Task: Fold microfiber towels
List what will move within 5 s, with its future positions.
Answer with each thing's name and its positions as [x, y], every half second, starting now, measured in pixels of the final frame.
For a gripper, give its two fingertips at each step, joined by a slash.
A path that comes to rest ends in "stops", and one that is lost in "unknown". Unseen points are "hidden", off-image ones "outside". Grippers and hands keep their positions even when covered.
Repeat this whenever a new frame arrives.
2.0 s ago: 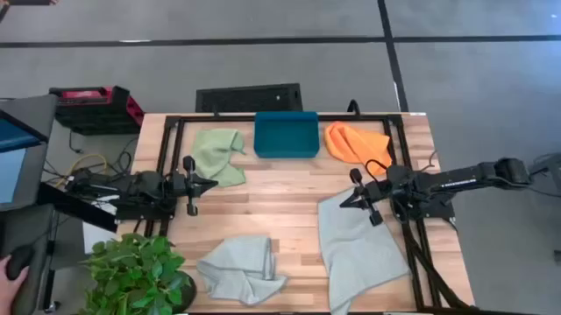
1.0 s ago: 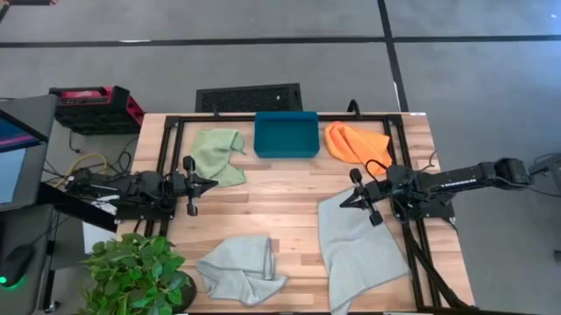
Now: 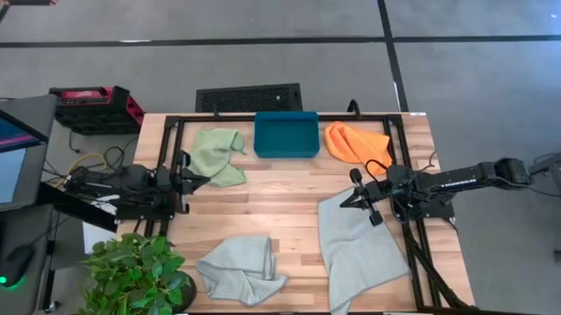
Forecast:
robot's left gripper: [211, 178]/[211, 178] [226, 175]/[226, 175] [229, 188]/[229, 188] [243, 197]/[243, 197] [272, 209]/[272, 210] [293, 212]/[292, 213] [302, 202]/[302, 210] [316, 206]/[316, 214] [318, 203]/[319, 210] [322, 198]/[323, 204] [320, 199]/[321, 205]
robot's right gripper: [340, 207]/[339, 205] [340, 207]/[339, 205] [340, 208]/[340, 206] [333, 189]/[333, 189] [347, 181]/[347, 180] [357, 193]/[357, 193] stops

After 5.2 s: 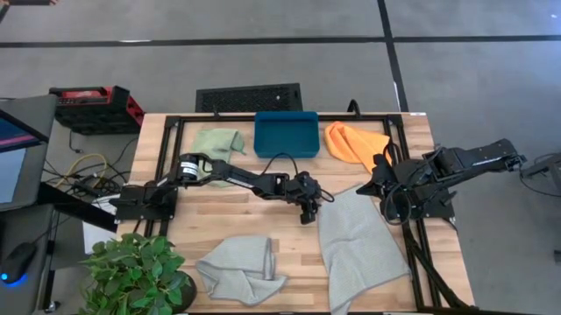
light grey microfiber towel: [358, 246] [358, 246] [356, 245] [339, 238] [326, 233] [325, 233] [320, 232] [312, 230] [304, 228] [296, 225] [292, 223]
robot's left gripper: [319, 199]/[321, 205] [322, 205]/[322, 211] [318, 208]/[318, 209] [294, 204]/[294, 204] [285, 206]/[285, 206] [285, 210]/[284, 210] [275, 211]/[275, 211] [272, 214]/[272, 214] [253, 210]/[253, 210] [245, 207]/[245, 208] [245, 202]/[246, 205]
robot's right gripper: [357, 193]/[357, 193] [357, 193]/[357, 193] [357, 193]/[357, 193] [350, 198]/[350, 196] [321, 197]/[320, 190] [301, 196]/[299, 190] [294, 196]/[291, 189] [297, 189]/[296, 182] [313, 199]/[312, 193] [319, 204]/[317, 198] [320, 202]/[319, 196]

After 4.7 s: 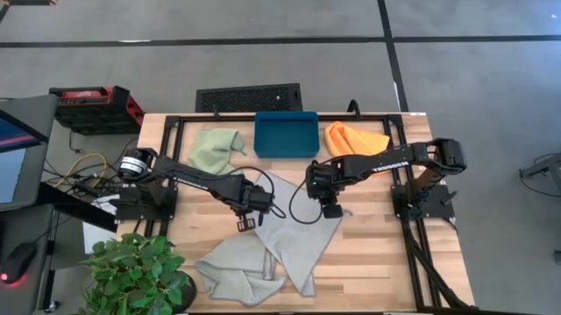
robot's left gripper: [245, 206]/[245, 207] [244, 201]/[246, 208] [258, 178]/[261, 185] [263, 170]/[266, 175] [264, 167]/[268, 173] [264, 171]/[267, 176] [267, 174]/[267, 175] [275, 185]/[275, 185] [279, 189]/[279, 189] [281, 187]/[281, 188] [273, 177]/[273, 177]
robot's right gripper: [320, 202]/[318, 196] [321, 202]/[320, 196] [325, 198]/[324, 191] [328, 206]/[326, 199] [328, 206]/[326, 199] [329, 206]/[328, 200] [330, 205]/[331, 198] [309, 191]/[309, 185] [292, 190]/[292, 183] [289, 194]/[288, 187] [297, 200]/[296, 194]

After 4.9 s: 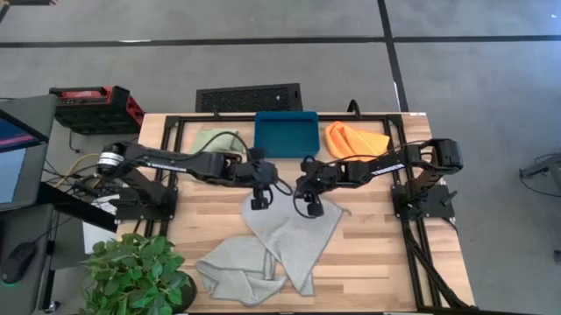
light grey microfiber towel: [293, 224] [292, 221] [291, 220] [289, 220] [296, 190] [301, 157] [303, 163] [302, 177] [301, 192] [300, 203] [300, 196]
robot's left gripper: [275, 180]/[275, 180] [265, 171]/[265, 171] [263, 170]/[263, 170] [260, 171]/[260, 171] [261, 153]/[261, 153] [262, 122]/[262, 123] [261, 159]/[261, 159] [251, 200]/[251, 200] [246, 229]/[246, 229] [253, 220]/[253, 220] [256, 188]/[256, 188]
robot's right gripper: [295, 198]/[294, 192] [310, 209]/[309, 203] [319, 217]/[318, 211] [323, 210]/[323, 209] [331, 181]/[331, 181] [342, 135]/[342, 135] [345, 162]/[346, 162] [345, 207]/[345, 207] [335, 236]/[335, 236] [338, 222]/[338, 221] [339, 199]/[339, 199]

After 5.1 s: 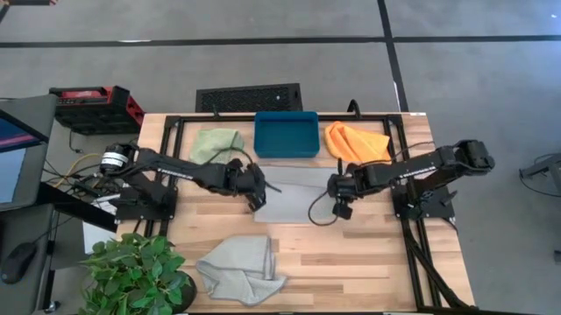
light grey microfiber towel: [300, 195] [302, 191] [301, 191] [301, 191] [301, 191] [300, 190] [297, 188] [290, 187] [280, 188] [274, 190] [273, 190]
robot's left gripper: [256, 183]/[256, 183] [258, 172]/[258, 172] [254, 165]/[257, 169] [262, 173]/[265, 182] [263, 186]/[265, 195] [263, 189]/[265, 198] [262, 195]/[264, 205] [257, 195]/[260, 204] [247, 188]/[251, 197] [242, 187]/[246, 197] [241, 187]/[245, 196]
robot's right gripper: [339, 194]/[339, 193] [341, 182]/[341, 181] [336, 181]/[337, 177] [334, 208]/[334, 199] [341, 219]/[339, 210] [342, 213]/[342, 206] [335, 195]/[335, 195] [310, 183]/[310, 183] [278, 185]/[278, 185] [264, 188]/[264, 188] [261, 193]/[260, 190]

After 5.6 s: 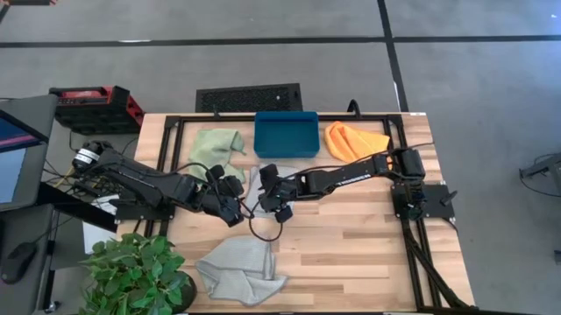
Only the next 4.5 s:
robot's left gripper: [241, 187]/[245, 197] [238, 188]/[242, 197] [238, 190]/[242, 200] [239, 191]/[243, 200] [238, 193]/[242, 202] [245, 202]/[246, 211] [252, 203]/[253, 212] [258, 200]/[259, 209] stops
robot's right gripper: [263, 200]/[259, 189] [294, 216]/[287, 205] [295, 217]/[288, 208] [292, 212]/[285, 203] [288, 204]/[288, 203] [288, 203]/[287, 203] [285, 198]/[285, 198] [284, 192]/[284, 192] [280, 191]/[280, 190] [279, 191]/[279, 190]

